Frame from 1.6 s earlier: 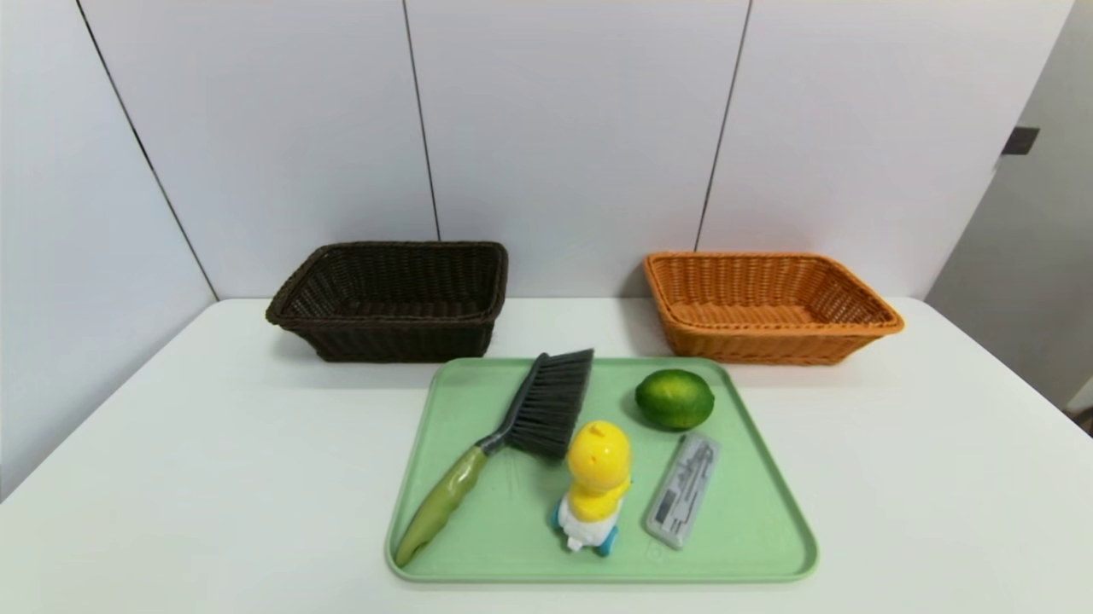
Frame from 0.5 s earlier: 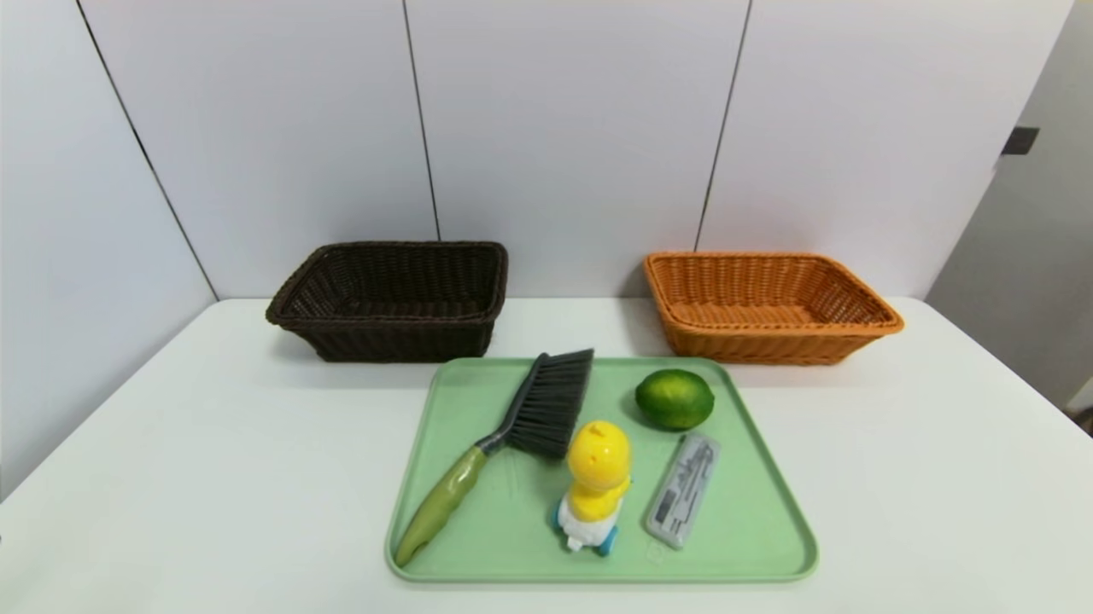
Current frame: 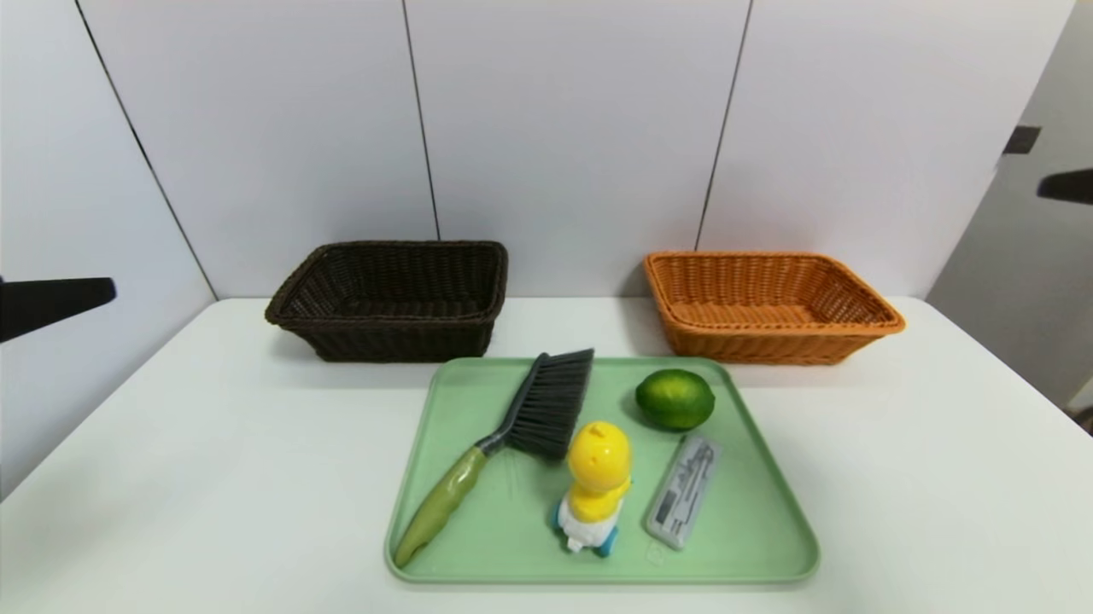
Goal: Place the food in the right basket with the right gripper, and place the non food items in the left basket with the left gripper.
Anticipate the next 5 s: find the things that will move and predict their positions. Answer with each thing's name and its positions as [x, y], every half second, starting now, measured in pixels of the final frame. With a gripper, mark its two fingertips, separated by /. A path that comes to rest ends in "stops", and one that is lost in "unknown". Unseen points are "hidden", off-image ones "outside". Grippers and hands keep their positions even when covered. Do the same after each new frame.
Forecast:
green lime: [675, 399] [675, 399] [675, 399] [675, 399] [675, 399] [675, 399] [675, 399] [677, 400] [671, 385] [661, 361] [677, 323]
robot's left gripper: outside/[101, 282] [135, 276]/[238, 271] [161, 295]/[262, 307] [183, 334]/[283, 346] [227, 350]/[322, 359] [249, 347]/[343, 356] [251, 356]/[345, 367] [251, 362]/[345, 373] [250, 366]/[344, 377] [248, 371]/[342, 381] [242, 372]/[337, 383]
robot's right gripper: [1046, 205]/outside [768, 211]/[859, 281] [663, 278]/[741, 366] [681, 309]/[749, 393] [675, 338]/[736, 415] [673, 357]/[732, 429] [664, 368]/[723, 438] [661, 371]/[719, 440] [671, 386]/[706, 427] [657, 383]/[696, 421] [648, 297]/[692, 337]

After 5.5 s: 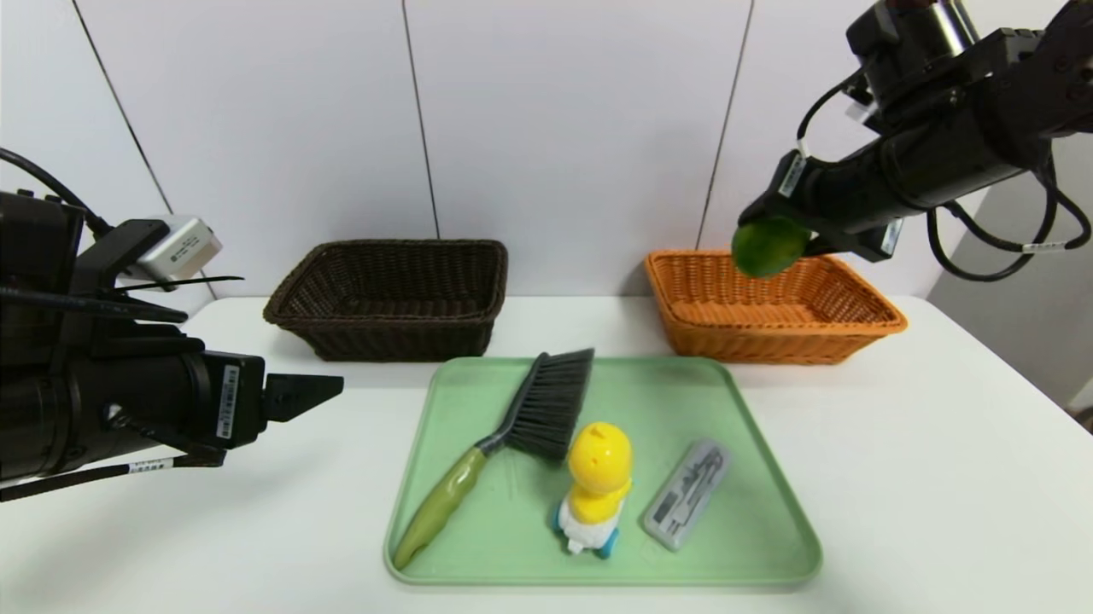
green lime: [770, 244] [777, 262] [768, 286] [757, 297] [746, 297] [735, 297] stops
robot's left gripper: [242, 369]/[337, 381] [247, 364]/[341, 374] [254, 360]/[348, 370] [256, 353]/[349, 363] [227, 353]/[325, 363] [147, 388]/[262, 413] [134, 470]/[222, 537] [133, 478]/[224, 543] [136, 500]/[236, 555] [190, 453]/[289, 495] [290, 443]/[391, 476]
robot's right gripper: [749, 227]/[795, 251] [771, 241]/[809, 261] [758, 269]/[794, 287] [752, 265]/[802, 291] [767, 222]/[834, 253] [829, 177]/[931, 208] outside outside [1005, 445]/[1090, 418] [917, 403]/[1016, 403] [812, 350]/[911, 385]

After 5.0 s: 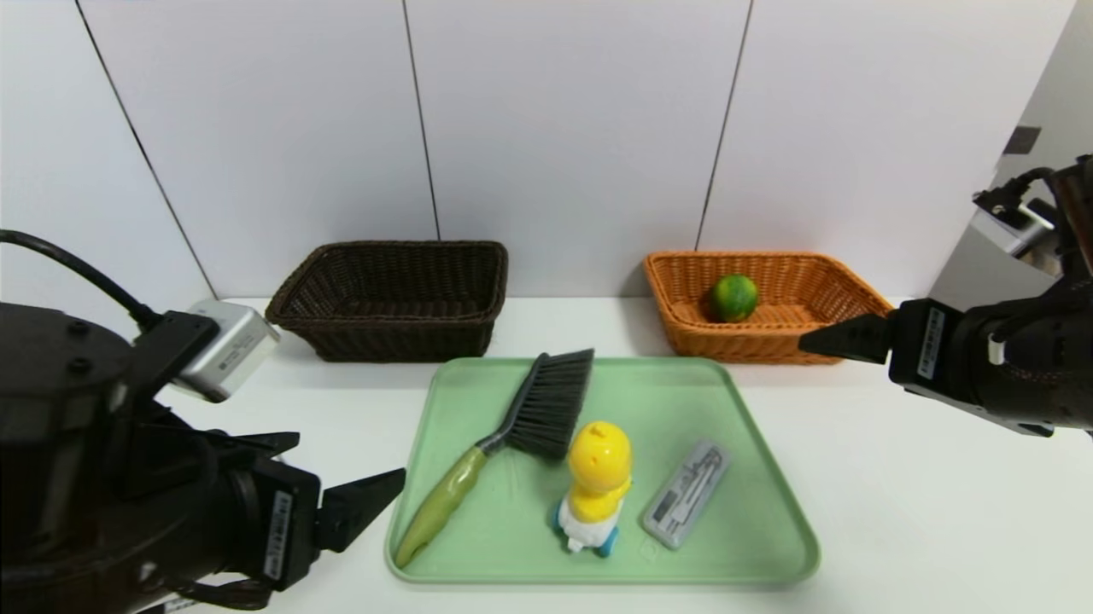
robot's left gripper: [290, 443]/[391, 476] [398, 426]/[504, 453] [450, 480]/[562, 522] [488, 493]/[605, 539] [517, 491]/[632, 529] [531, 498]/[643, 535] [534, 503]/[641, 537] [546, 501]/[652, 532] [545, 499]/[647, 529] [550, 479]/[650, 508] [544, 475]/[640, 502]
robot's right gripper: [812, 350]/[911, 385] [779, 334]/[873, 372] [781, 324]/[873, 363] [790, 322]/[883, 364] [801, 319]/[895, 363] [804, 325]/[898, 369] [808, 331]/[903, 376] [813, 336]/[908, 381] [810, 336]/[904, 382] [811, 342]/[905, 387] [811, 347]/[905, 392]

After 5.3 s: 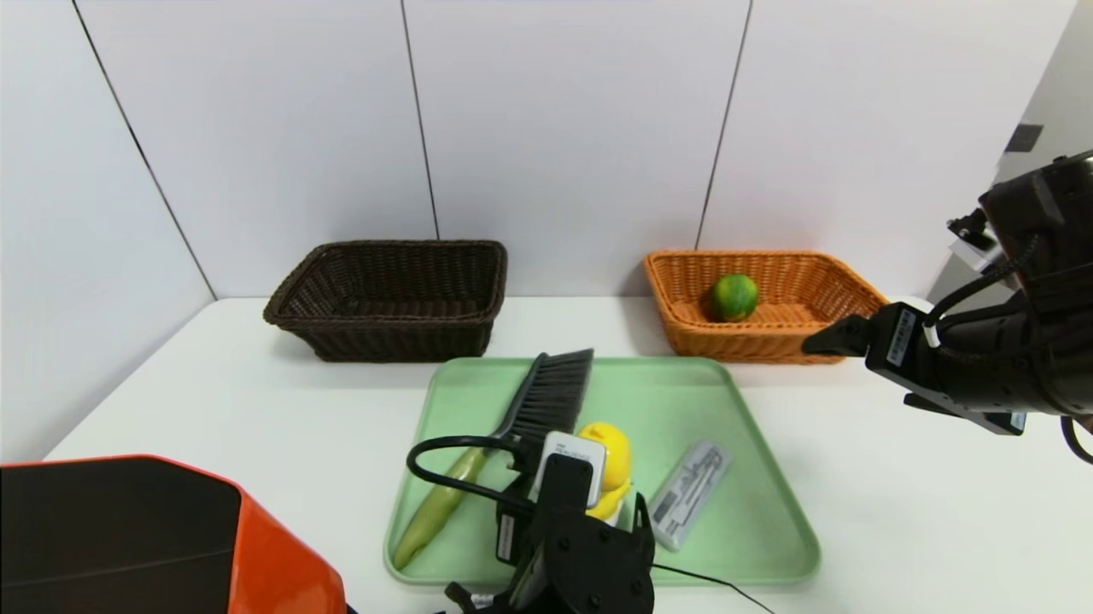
yellow duck toy: [594, 489] [594, 489] [594, 489] [584, 487] [584, 475] [580, 459] [575, 430] [515, 335] [405, 221] [347, 206] [345, 217]
robot's left gripper: [541, 469]/[636, 496] [543, 468]/[636, 496] [547, 461]/[640, 487] [571, 465]/[617, 479] [573, 454]/[614, 466] [571, 434]/[614, 446] [569, 415]/[614, 427] [528, 326]/[573, 335] [399, 219]/[437, 220] [340, 219]/[373, 219] [344, 226]/[373, 225]

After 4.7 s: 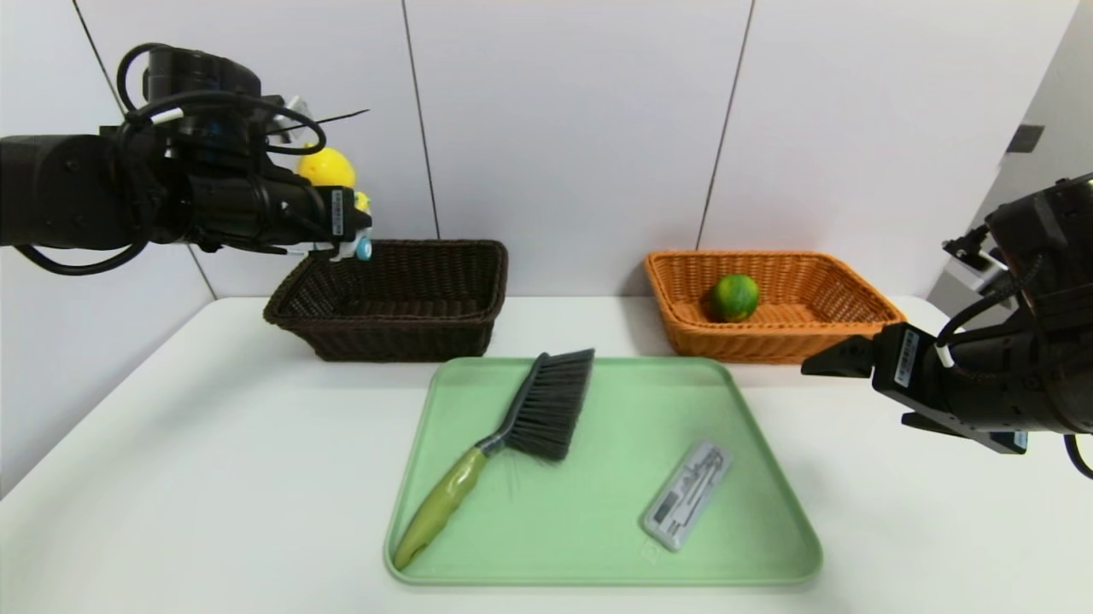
yellow duck toy: [335, 205] [354, 227] [359, 254] [364, 268] [367, 276] [369, 283] stops
robot's left gripper: [337, 223]/[368, 222] [353, 240]/[380, 239] [359, 268]/[385, 267] [363, 281]/[388, 280] [363, 288]/[391, 287] [351, 280]/[399, 278] [313, 214]/[382, 214] [358, 252]/[440, 259] [371, 346]/[460, 369] [404, 397]/[492, 437] [416, 433]/[503, 483]
robot's right gripper: [810, 374]/[903, 417] [809, 373]/[900, 415] [813, 369]/[902, 411] [811, 371]/[900, 412] [815, 370]/[904, 412] [818, 369]/[907, 411] [818, 367]/[906, 410] [827, 354]/[917, 399] [844, 344]/[942, 391] [826, 350]/[924, 366] [822, 364]/[906, 352]

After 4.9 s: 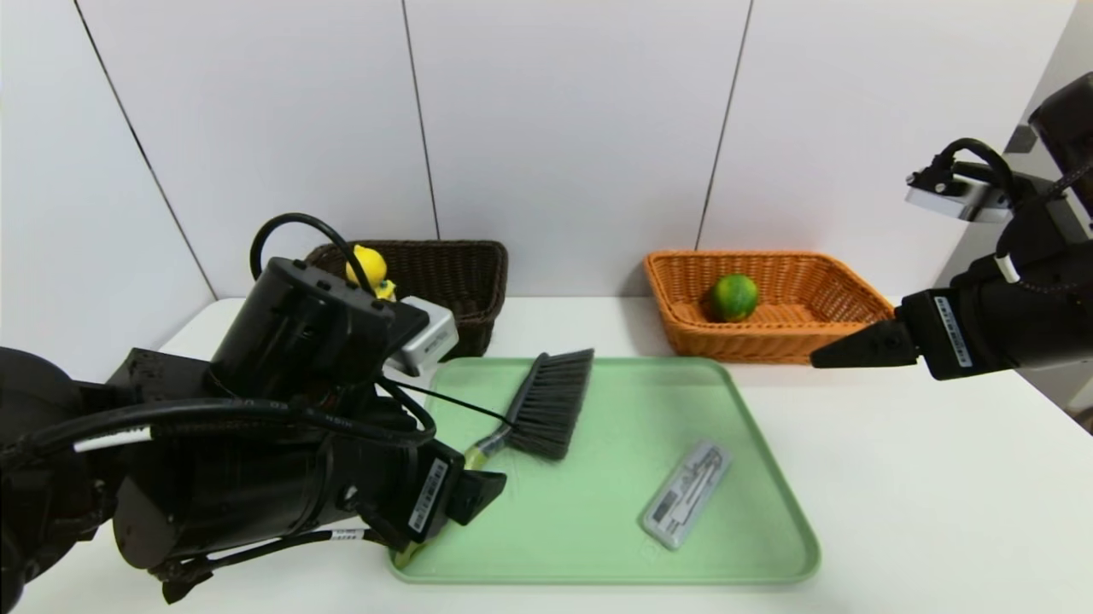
robot's left gripper: [413, 428]/[500, 477] [434, 435]/[520, 480] [428, 440]/[514, 489] [408, 448]/[493, 490] [432, 464]/[517, 501] [433, 469]/[505, 518] [423, 467]/[491, 517] [426, 466]/[493, 514] [425, 452]/[486, 500] stops
robot's right gripper: [822, 364]/[907, 350] [825, 362]/[916, 356] [829, 369]/[921, 367] [832, 388]/[925, 386] [834, 398]/[927, 395] [836, 397]/[929, 396] [834, 401]/[927, 399] [831, 404]/[924, 403] [829, 406]/[921, 404] stops

